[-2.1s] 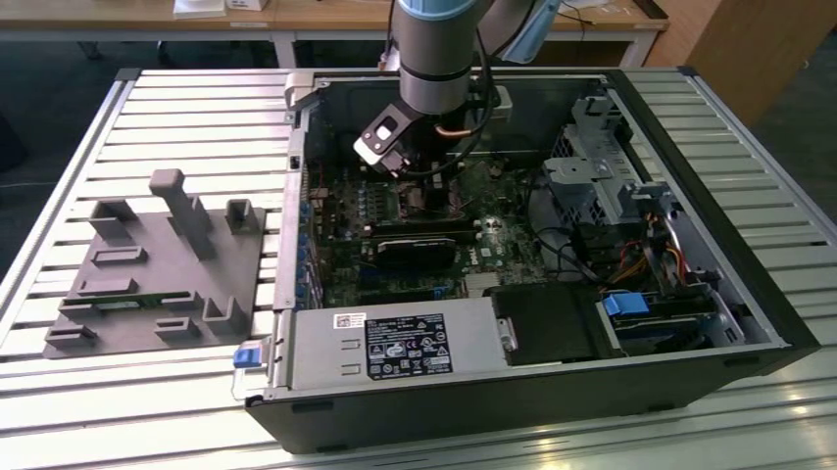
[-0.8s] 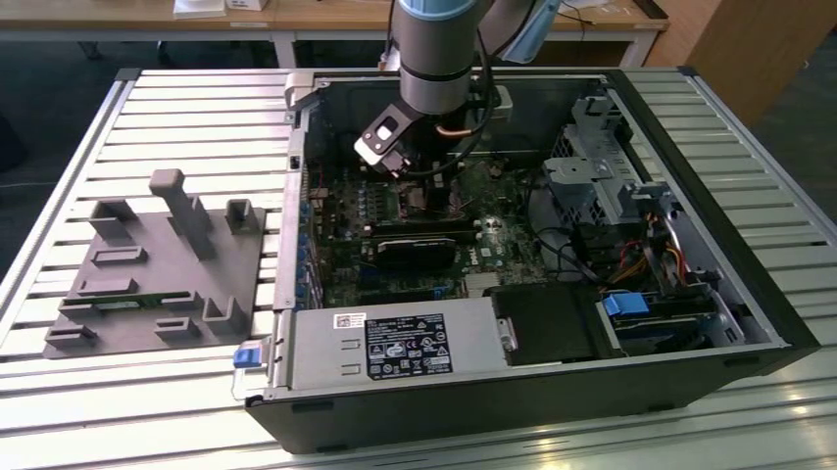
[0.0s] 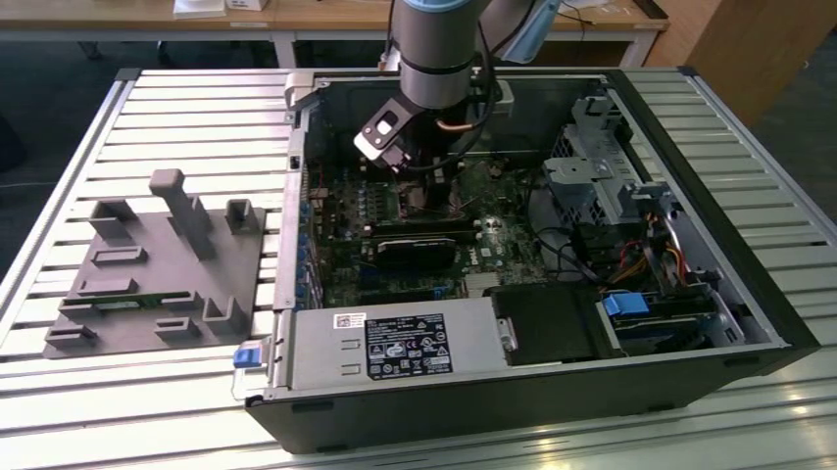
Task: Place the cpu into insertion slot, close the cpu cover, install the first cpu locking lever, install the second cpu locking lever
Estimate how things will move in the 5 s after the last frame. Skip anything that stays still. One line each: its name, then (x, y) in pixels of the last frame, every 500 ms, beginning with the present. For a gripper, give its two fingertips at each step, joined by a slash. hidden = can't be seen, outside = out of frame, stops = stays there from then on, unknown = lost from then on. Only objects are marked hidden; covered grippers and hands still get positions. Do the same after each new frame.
gripper: (431, 218)/(426, 191) (430, 213)/(427, 193) (429, 207)/(428, 198) (429, 202)/(429, 202) (429, 202)/(429, 201) (429, 202)/(429, 201) (429, 201)/(429, 200) (429, 200)/(429, 199) (429, 198)/(429, 197) stops

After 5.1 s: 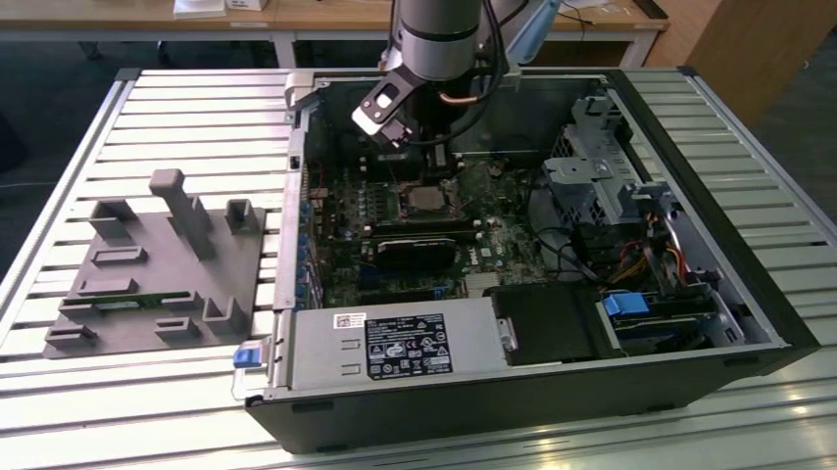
gripper: (430, 190)/(430, 190) (431, 185)/(431, 185) (431, 179)/(431, 179) (432, 175)/(432, 174) (432, 178)/(432, 177) (435, 179)/(435, 178) (442, 179)/(442, 178) (450, 178)/(449, 177) (459, 178)/(458, 177) (464, 178)/(464, 178) (468, 178)/(468, 178)

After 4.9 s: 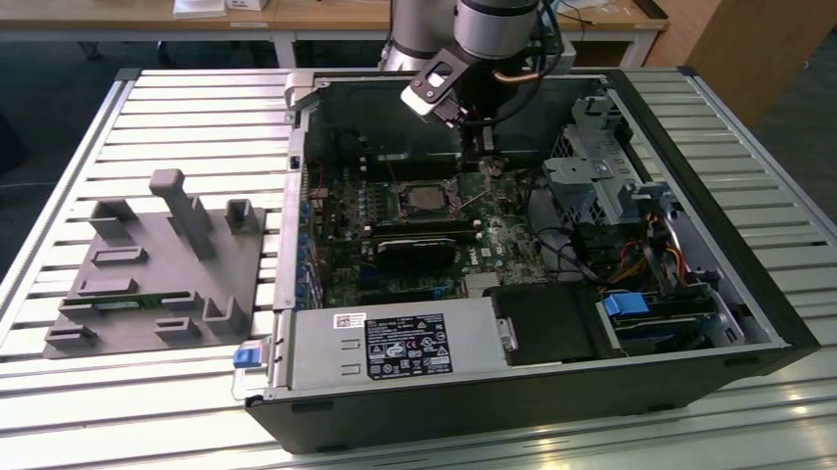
gripper: (467, 178)/(467, 178) (471, 178)/(471, 177) (475, 178)/(475, 177) (478, 177)/(478, 176) (481, 177)/(481, 176) (486, 177)/(486, 176) (489, 176)/(489, 175) (493, 175)/(493, 174) (497, 174)/(497, 174) stops

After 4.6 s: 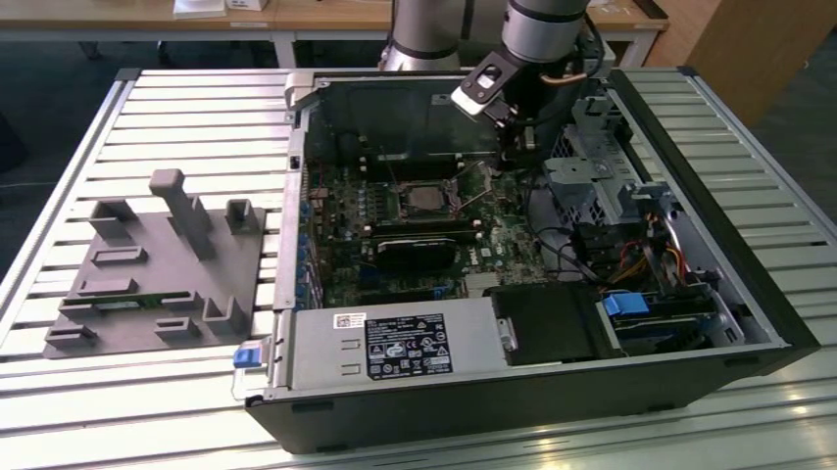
metal CPU socket cover: (471, 187) (471, 187) (471, 187) (471, 187) (468, 185) (465, 183) (462, 181) (457, 181) (451, 182) (436, 191) (426, 196)
gripper: (501, 175)/(501, 174) (501, 178)/(501, 177) (500, 180)/(500, 179) (496, 181)/(495, 181) (489, 182)/(489, 181) (485, 182)/(485, 182) (479, 183)/(479, 182) (474, 183)/(474, 182) (468, 184)/(468, 183) (462, 184)/(462, 184) (458, 186)/(458, 185)

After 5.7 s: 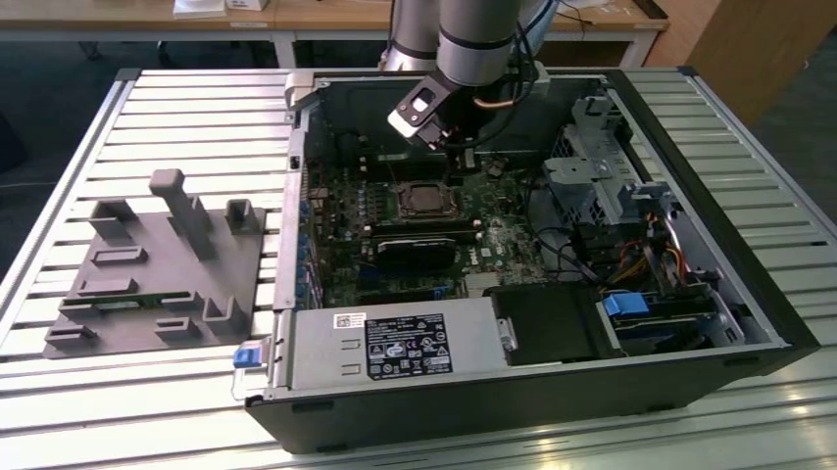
gripper: (452, 191)/(452, 190) (443, 193)/(443, 192) (438, 193)/(438, 192) (434, 193)/(434, 192) (431, 193)/(430, 193) (428, 194)/(428, 193) (427, 194)/(427, 193) (427, 194)/(427, 193) (427, 193)/(427, 192) (428, 190)/(428, 189) (428, 184)/(428, 183)

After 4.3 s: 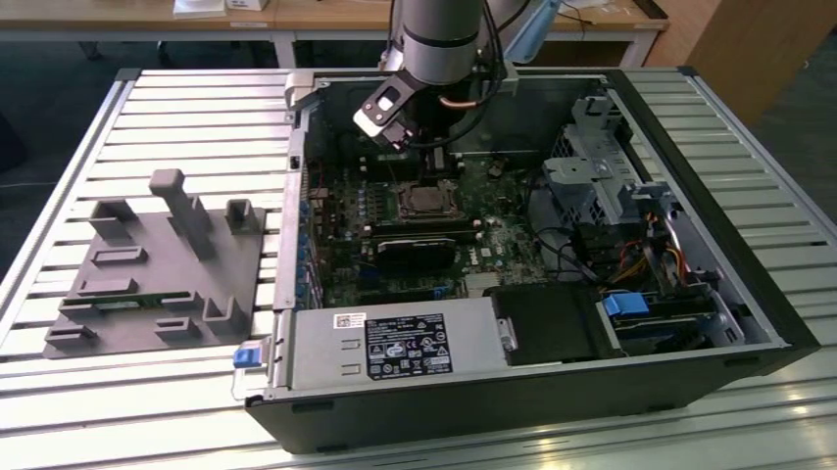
gripper: (428, 191)/(427, 191) (428, 187)/(428, 186) (429, 179)/(429, 178) (430, 170)/(430, 169) (431, 163)/(431, 162) stops

